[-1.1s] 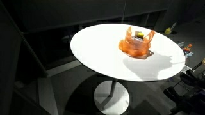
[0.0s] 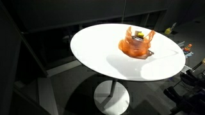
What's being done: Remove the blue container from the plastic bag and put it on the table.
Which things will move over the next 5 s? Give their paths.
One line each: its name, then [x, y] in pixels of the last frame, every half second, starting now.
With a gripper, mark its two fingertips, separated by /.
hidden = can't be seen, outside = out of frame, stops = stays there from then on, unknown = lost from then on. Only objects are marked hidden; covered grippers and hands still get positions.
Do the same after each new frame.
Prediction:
gripper: outside outside [171, 9]/[161, 8] [167, 13]/[157, 12] [160, 18]/[150, 18] [150, 27]/[141, 28] [145, 32]/[137, 33] [145, 33]/[136, 34] [144, 36]/[136, 38] [144, 39]/[136, 40] [144, 41]/[136, 42]

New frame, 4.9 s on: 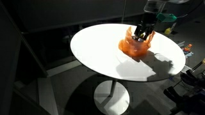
blue container: [136, 44] [137, 41] [139, 37] [141, 33] [154, 21] [166, 19] [168, 26] [166, 32] [165, 33] [165, 35] [162, 38]
gripper: [144, 41]/[136, 42] [142, 43]/[136, 44] [140, 41]/[137, 41] [145, 31]/[141, 32] [160, 17]/[155, 17] [172, 16]/[167, 16] [173, 24]/[169, 24] [169, 31]/[165, 31] [169, 32]/[165, 33] [169, 32]/[165, 33] [165, 37]/[161, 38]

